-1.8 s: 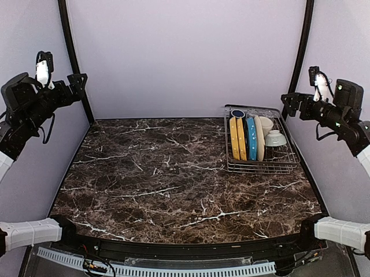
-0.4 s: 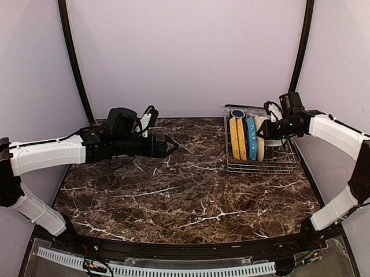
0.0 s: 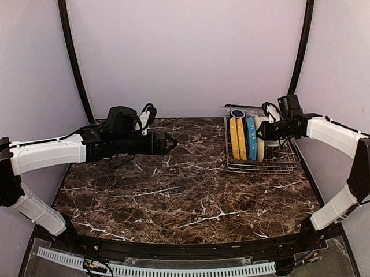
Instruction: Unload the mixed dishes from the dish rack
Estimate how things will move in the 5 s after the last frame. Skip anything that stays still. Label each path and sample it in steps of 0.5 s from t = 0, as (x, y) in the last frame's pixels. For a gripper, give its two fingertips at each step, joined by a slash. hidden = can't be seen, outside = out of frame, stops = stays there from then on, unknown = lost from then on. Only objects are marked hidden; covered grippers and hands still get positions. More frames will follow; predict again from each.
beige patterned plate: (259, 138) (260, 138) (263, 130) (257, 106) (222, 98) (182, 129) (166, 161) (166, 168) (168, 165) (168, 162) (153, 162)
robot's left gripper: (157, 143)/(176, 143) (157, 143)/(176, 143) (156, 144)/(176, 144) (150, 144)/(171, 145) (130, 140)/(150, 136) (104, 140)/(122, 131) (126, 156)/(141, 149) (142, 172)/(156, 167) (151, 170)/(157, 166) (153, 164)/(156, 162) (145, 165)/(146, 164)
robot's right gripper: (255, 134)/(259, 134) (256, 134)/(257, 134) (261, 127)/(263, 127) (261, 109)/(262, 109) (231, 93)/(232, 92) (181, 140)/(182, 138) (175, 178)/(175, 176) (174, 184)/(174, 182) (172, 179)/(172, 178) (173, 178)/(173, 176) (171, 192)/(172, 166)

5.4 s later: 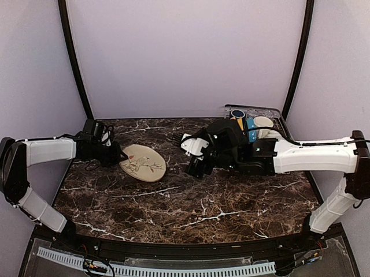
beige patterned plate: (143, 163) (120, 141) (112, 138) stops
blue polka-dot plate: (251, 138) (251, 138) (251, 138) (251, 138) (251, 138) (251, 138) (251, 138) (252, 138) (253, 138) (254, 135) (247, 118)
robot's left gripper: (126, 158)/(127, 157) (102, 142)/(103, 141) (97, 142)/(97, 141) (99, 140)/(100, 138) (96, 141)/(102, 132) (92, 132)/(102, 118) (130, 117)/(144, 109) (144, 120)/(159, 116) stops
robot's right gripper: (182, 165)/(193, 138) (214, 125)/(234, 110) (241, 121)/(263, 116) (250, 125)/(268, 132) (247, 126)/(263, 133) (251, 128)/(264, 132) (246, 135)/(256, 137) (244, 139)/(251, 139) (247, 137)/(251, 137) (250, 132)/(254, 132) (251, 120)/(255, 119)

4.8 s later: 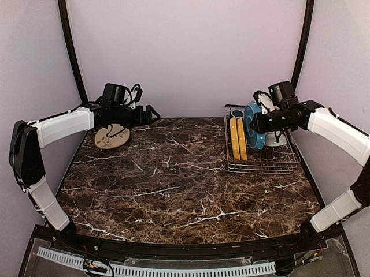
blue polka-dot plate: (254, 126) (231, 103) (188, 119) (178, 119) (171, 122) (164, 125) (150, 125) (115, 121) (111, 129) (111, 133) (110, 134)
robot's left gripper: (144, 121)/(160, 117) (152, 118)/(165, 112) (161, 112)/(167, 98) (156, 122)/(164, 108) (160, 123)/(164, 117) (159, 129)/(161, 125) (135, 125)/(137, 122) (98, 122)/(99, 119) (97, 134)/(98, 131) (98, 137)/(99, 134) (96, 138)/(98, 133)
robot's right gripper: (251, 125)/(255, 124) (232, 112)/(236, 108) (195, 133)/(196, 127) (186, 134)/(187, 129) (180, 136)/(181, 131) (178, 143)/(179, 135) (174, 146)/(183, 121) (196, 115)/(216, 100) (221, 104)/(239, 101) (228, 107)/(245, 106) (230, 107)/(246, 106)

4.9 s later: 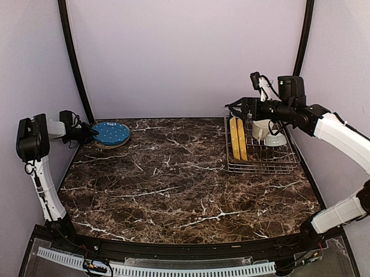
robot's left gripper: (97, 136)/(98, 133) (95, 141)/(99, 133) (91, 143)/(98, 133) (92, 141)/(96, 136) (94, 141)/(100, 135) (86, 126)/(99, 116) (122, 117)/(135, 108) (141, 120)/(154, 113) (144, 120)/(157, 114) (145, 121)/(159, 116) (146, 123)/(159, 117)
robot's right gripper: (230, 107)/(246, 106) (231, 107)/(248, 107) (232, 108)/(248, 108) (233, 109)/(250, 110) (241, 111)/(258, 120) (236, 120)/(254, 130) (233, 124)/(251, 133) (231, 123)/(245, 129) (234, 124)/(244, 128) (237, 124)/(245, 127) (237, 122)/(249, 126)

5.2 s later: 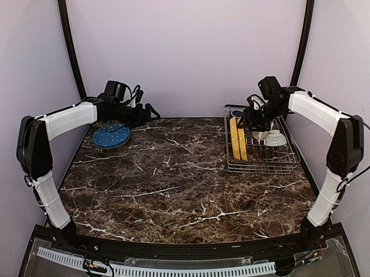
yellow polka-dot plate: (242, 139) (242, 139) (243, 139) (250, 140) (249, 139) (250, 139) (254, 130) (246, 111) (205, 106) (171, 116) (168, 120)
robot's left gripper: (146, 123)/(160, 117) (147, 123)/(161, 118) (147, 123)/(161, 118) (147, 124)/(161, 119) (147, 125)/(161, 119) (147, 124)/(161, 119) (147, 125)/(161, 120) (150, 124)/(163, 118) (149, 107)/(158, 96) (141, 127)/(147, 108) (155, 127)/(158, 117)
robot's right gripper: (238, 126)/(249, 130) (237, 129)/(248, 132) (238, 131)/(249, 133) (248, 134)/(258, 135) (245, 136)/(252, 137) (246, 135)/(250, 136) (250, 127)/(254, 128) (252, 111)/(257, 110) (198, 109)/(202, 105) (172, 134)/(174, 128) (173, 135)/(174, 129)

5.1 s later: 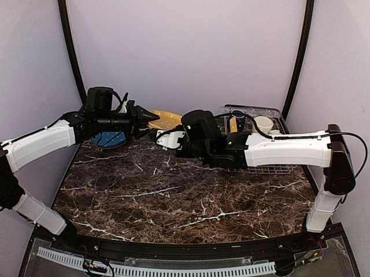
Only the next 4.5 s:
yellow polka-dot plate: (168, 121) (169, 119) (146, 117) (123, 117) (109, 122) (110, 125) (110, 127) (110, 130) stops
robot's left gripper: (156, 128)/(159, 118) (159, 126)/(162, 119) (151, 126)/(154, 121) (114, 119)/(115, 115) (100, 123)/(101, 119) (102, 128)/(103, 123) (103, 129)/(104, 125) (102, 135)/(104, 128) (94, 138)/(102, 127) (89, 137)/(100, 125)
robot's right gripper: (173, 135)/(175, 129) (173, 132)/(175, 127) (172, 147)/(182, 120) (196, 123)/(217, 103) (229, 110)/(250, 104) (236, 114)/(256, 111) (241, 116)/(262, 114) (240, 112)/(260, 111) (240, 112)/(260, 111) (238, 115)/(258, 114)

